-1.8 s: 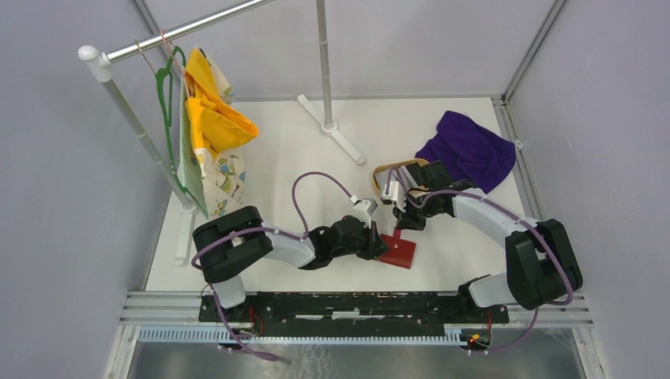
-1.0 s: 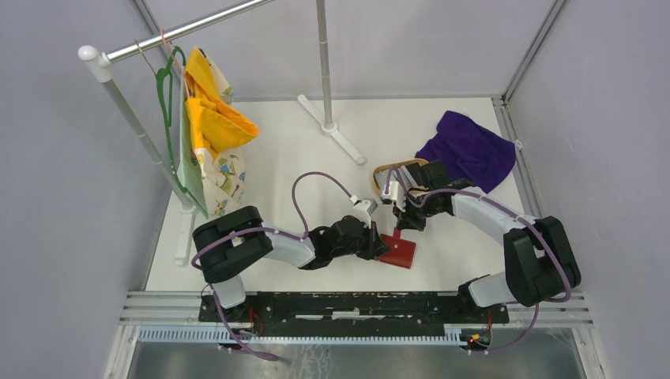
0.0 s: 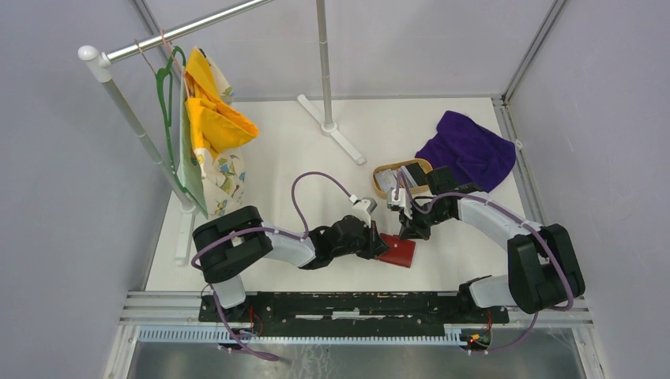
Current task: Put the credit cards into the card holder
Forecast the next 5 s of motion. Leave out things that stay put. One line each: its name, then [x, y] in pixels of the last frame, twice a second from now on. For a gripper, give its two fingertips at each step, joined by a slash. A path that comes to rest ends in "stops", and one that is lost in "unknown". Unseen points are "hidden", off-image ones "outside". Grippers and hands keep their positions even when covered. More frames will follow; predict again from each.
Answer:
robot's left gripper: [388, 247]/[388, 247] [388, 247]/[388, 247] [388, 247]/[388, 247] [388, 248]/[388, 248] [387, 248]/[387, 248] [386, 249]/[386, 249] [386, 249]/[386, 249] [391, 247]/[391, 247] [394, 246]/[394, 246] [384, 241]/[384, 241] [367, 241]/[367, 241]
robot's right gripper: [399, 237]/[399, 237] [396, 240]/[396, 240] [395, 244]/[395, 244] [395, 245]/[395, 245] [394, 249]/[394, 249] [394, 250]/[394, 250] [394, 255]/[394, 255] [394, 255]/[394, 255] [396, 254]/[396, 254] [404, 260]/[398, 246] [393, 280]/[392, 278]

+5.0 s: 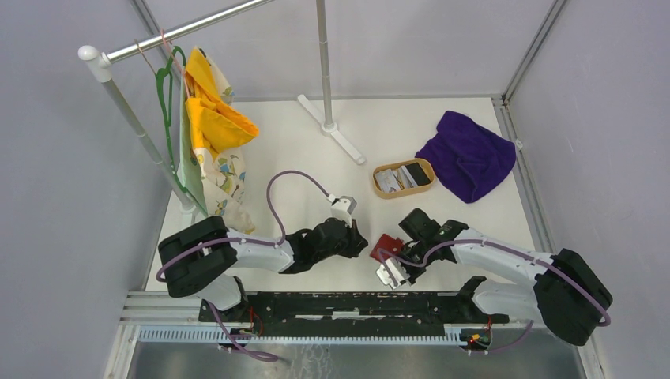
robot's left gripper: [367, 242]/[367, 242] [369, 241]/[369, 241] [386, 248]/[386, 248] stops
robot's right gripper: [393, 277]/[392, 276] [404, 247]/[401, 236] [392, 226]/[386, 209] [389, 233]/[385, 222] [388, 227]/[386, 222] [387, 225]/[386, 223] [387, 224]/[387, 224] [390, 226]/[390, 226] [391, 232]/[391, 232] stops

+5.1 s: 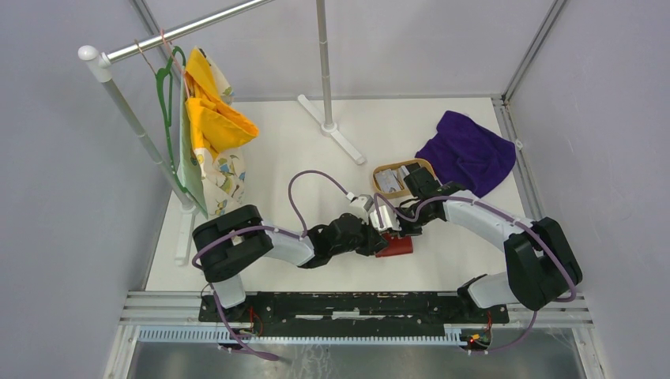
robot's right gripper: [392, 235]/[392, 235] [393, 238]/[393, 238] [393, 240]/[393, 240] [393, 241]/[393, 241] [394, 244]/[394, 244] [394, 245]/[394, 245] [394, 247]/[394, 247] [394, 247]/[394, 247] [394, 248]/[394, 248] [394, 247]/[394, 247] [396, 253]/[389, 241]

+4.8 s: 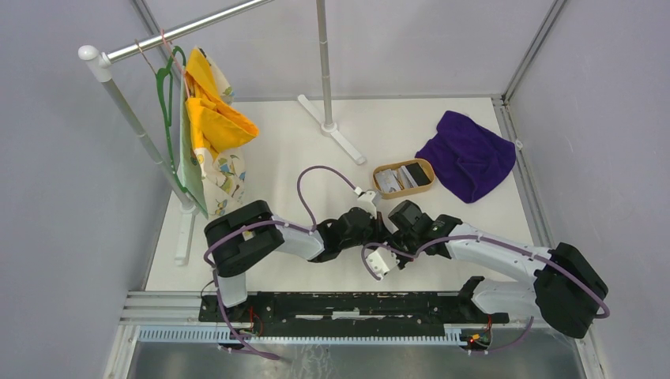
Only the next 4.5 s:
robot's left gripper: [395, 239]/[395, 239] [388, 239]/[388, 239] [386, 222]/[386, 222] [359, 228]/[359, 228] [310, 199]/[334, 207] [302, 187]/[330, 195] [305, 189]/[332, 198] [318, 191]/[343, 202] [311, 189]/[340, 201] [307, 189]/[336, 201]
robot's right gripper: [394, 248]/[394, 247] [402, 255]/[394, 237] [396, 248]/[395, 247] [396, 255]/[395, 250] [416, 178]/[440, 149] [426, 161]/[459, 139] [422, 165]/[453, 140] [418, 174]/[446, 146] [427, 166]/[458, 142] [432, 164]/[464, 140]

